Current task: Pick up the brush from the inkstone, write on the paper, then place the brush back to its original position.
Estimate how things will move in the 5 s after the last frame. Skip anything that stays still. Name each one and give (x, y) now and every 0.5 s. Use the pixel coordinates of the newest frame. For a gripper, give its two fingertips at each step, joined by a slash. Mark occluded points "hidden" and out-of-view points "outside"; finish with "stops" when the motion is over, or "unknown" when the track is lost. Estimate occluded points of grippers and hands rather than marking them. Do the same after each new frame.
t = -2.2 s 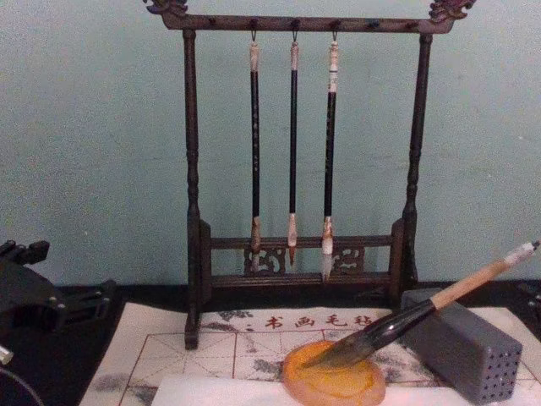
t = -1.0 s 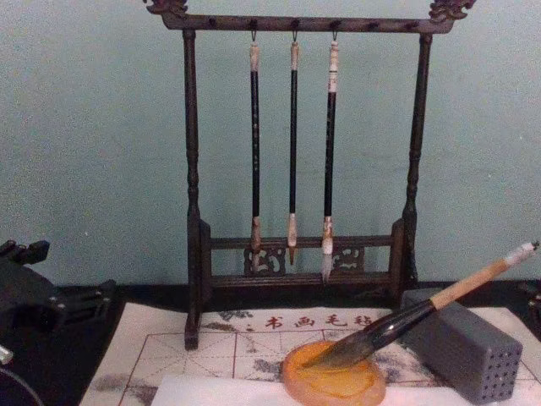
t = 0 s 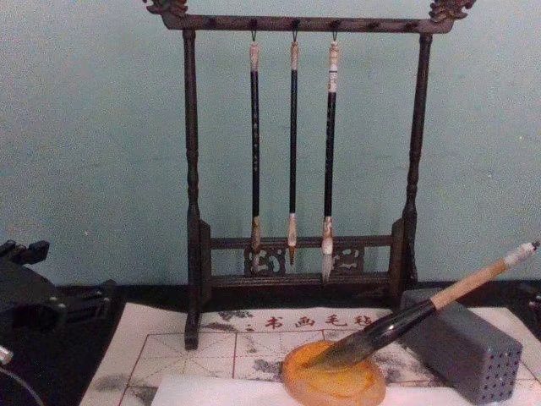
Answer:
right gripper: (531, 304)/(517, 288) (523, 291)/(517, 290) (507, 269)/(515, 291) (493, 257)/(510, 291) (476, 253)/(501, 294) (464, 246)/(492, 294) (459, 243)/(488, 293) (457, 243)/(486, 292) (456, 245)/(485, 291) (462, 255)/(481, 287) (469, 264)/(478, 279)

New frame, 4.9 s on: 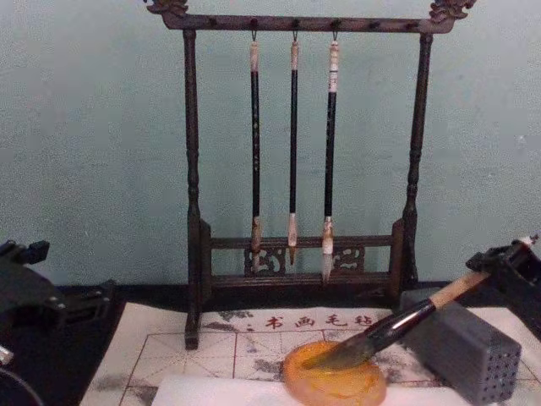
large calligraphy brush with wooden handle: (418, 311) (418, 311) (420, 299) (423, 284) (435, 283) (433, 280) (436, 282) (441, 284) (452, 284) (466, 281) (479, 275)
right gripper: (469, 264)/(478, 279) (469, 264)/(478, 279) (470, 248)/(480, 264) (473, 233)/(483, 250) (482, 227)/(490, 242) (475, 215)/(485, 230) (476, 214)/(485, 228) (478, 216)/(488, 229) (489, 214)/(498, 226) (505, 209)/(514, 221) (519, 199)/(528, 211)

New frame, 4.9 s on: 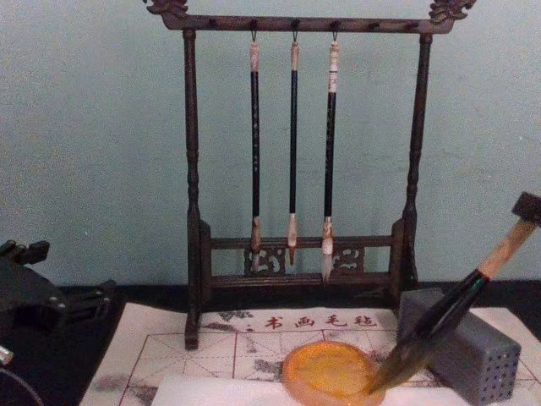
large calligraphy brush with wooden handle: (478, 279) (486, 257) (503, 282) (539, 283) (539, 292) (539, 299) (539, 304) (539, 319) (539, 319) (539, 315) (539, 277)
right gripper: (518, 205)/(527, 217) (523, 174)/(533, 188) (532, 193)/(539, 206) (539, 185)/(539, 199) (539, 189)/(539, 202) (539, 195)/(539, 208) outside outside outside outside (539, 173)/(539, 187)

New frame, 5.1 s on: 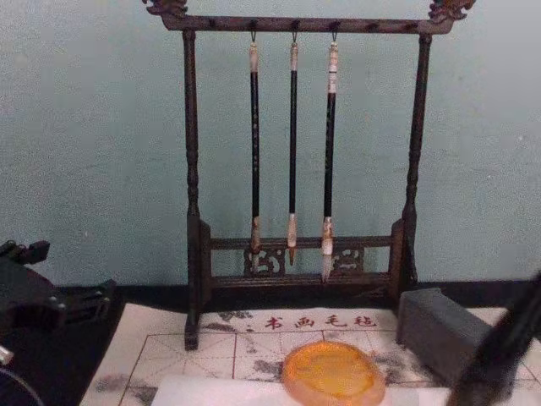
large calligraphy brush with wooden handle: (539, 267) (487, 211) (465, 236) (442, 261) (430, 274) (420, 284) (412, 295) (408, 302) (406, 304) (406, 304) (406, 310)
right gripper: (539, 173)/(539, 187) (534, 127)/(539, 141) (513, 165)/(522, 181) (493, 204)/(503, 220) (480, 221)/(490, 237) (470, 232)/(480, 249) (461, 244)/(471, 260) (456, 250)/(467, 266) (452, 253)/(463, 270) (452, 252)/(463, 271) (444, 243)/(467, 281)

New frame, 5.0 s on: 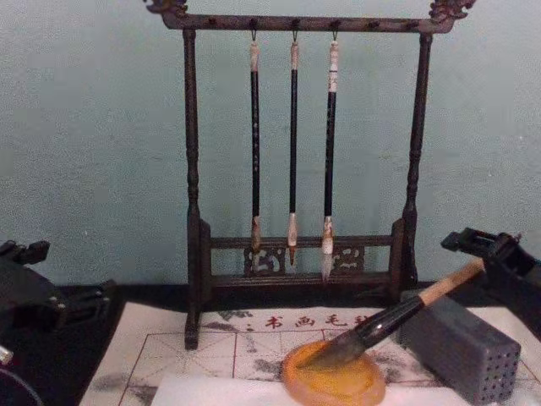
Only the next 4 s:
right gripper: (444, 243)/(467, 281) (439, 234)/(473, 291) (442, 236)/(476, 293) (476, 245)/(510, 299) (467, 269)/(473, 295) (464, 325)/(456, 310) stops

